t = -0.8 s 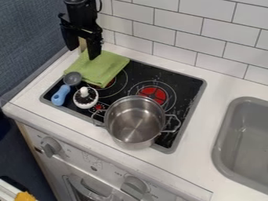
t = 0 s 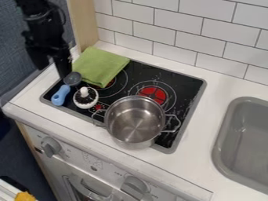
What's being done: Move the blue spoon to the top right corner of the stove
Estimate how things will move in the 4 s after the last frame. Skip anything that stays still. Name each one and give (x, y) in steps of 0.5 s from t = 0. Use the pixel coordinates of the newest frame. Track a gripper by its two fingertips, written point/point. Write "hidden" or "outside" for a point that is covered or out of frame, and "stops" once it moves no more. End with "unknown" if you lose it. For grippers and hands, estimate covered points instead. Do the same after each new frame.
blue-handled spoon: (66, 89) (66, 89) (66, 89) (62, 75) (84, 67) (146, 65) (165, 72) (173, 78) (173, 78)
black robot gripper: (41, 69)/(64, 78) (41, 87)/(63, 97) (43, 98)/(62, 108) (43, 86)/(59, 94) (69, 79)/(83, 85) (133, 79)/(147, 84) (153, 85)/(169, 88) (158, 88)/(179, 92) (150, 79)/(180, 89)

